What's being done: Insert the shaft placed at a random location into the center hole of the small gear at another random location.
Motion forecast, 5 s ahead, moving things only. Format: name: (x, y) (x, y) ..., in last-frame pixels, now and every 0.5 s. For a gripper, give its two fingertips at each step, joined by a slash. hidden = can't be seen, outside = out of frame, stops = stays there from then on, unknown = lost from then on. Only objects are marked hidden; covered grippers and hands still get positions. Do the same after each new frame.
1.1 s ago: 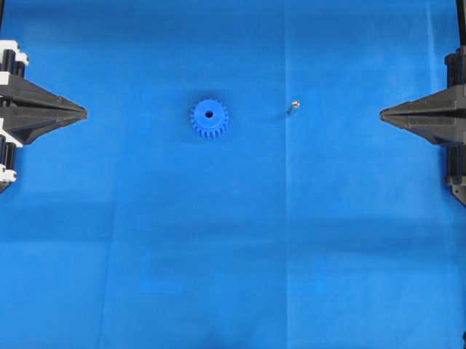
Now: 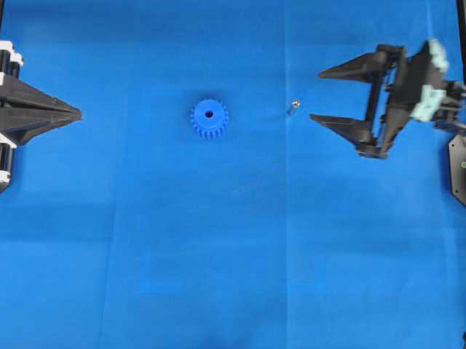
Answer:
small metal shaft: (293, 108) (293, 108) (293, 108) (293, 105) (296, 99) (278, 96) (246, 97) (213, 98) (207, 101) (205, 104) (203, 97)
robot's left gripper: (46, 122)/(46, 127) (48, 123)/(47, 128) (52, 124)/(51, 128) (53, 124)/(52, 129) stops
robot's right gripper: (309, 116)/(319, 77) (286, 117)/(299, 85) (283, 116)/(293, 92) (287, 105)/(288, 102) (290, 95)/(291, 92) (281, 93)/(283, 90) (225, 95)/(226, 92) (194, 97)/(196, 94) (195, 100)/(196, 97) (194, 102)/(195, 99) (192, 96)/(193, 92)

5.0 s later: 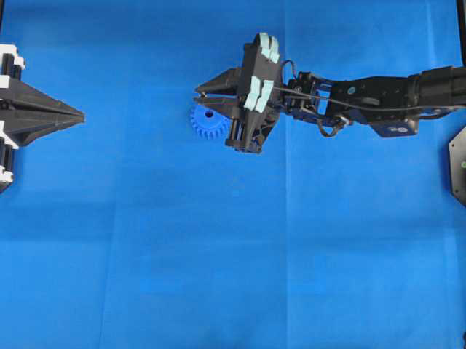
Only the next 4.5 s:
small metal shaft: (203, 97) (203, 101) (201, 106) (200, 104) (203, 99) (205, 103) (207, 108) (209, 112) stops
robot's right gripper: (192, 96)/(193, 93) (191, 100)/(192, 97) (193, 109)/(194, 105) (192, 103)/(193, 100) (192, 98)/(193, 94) (194, 102)/(195, 99) (196, 108)/(197, 105) (199, 112)/(200, 109) (196, 120)/(203, 102) (191, 123)/(203, 89)

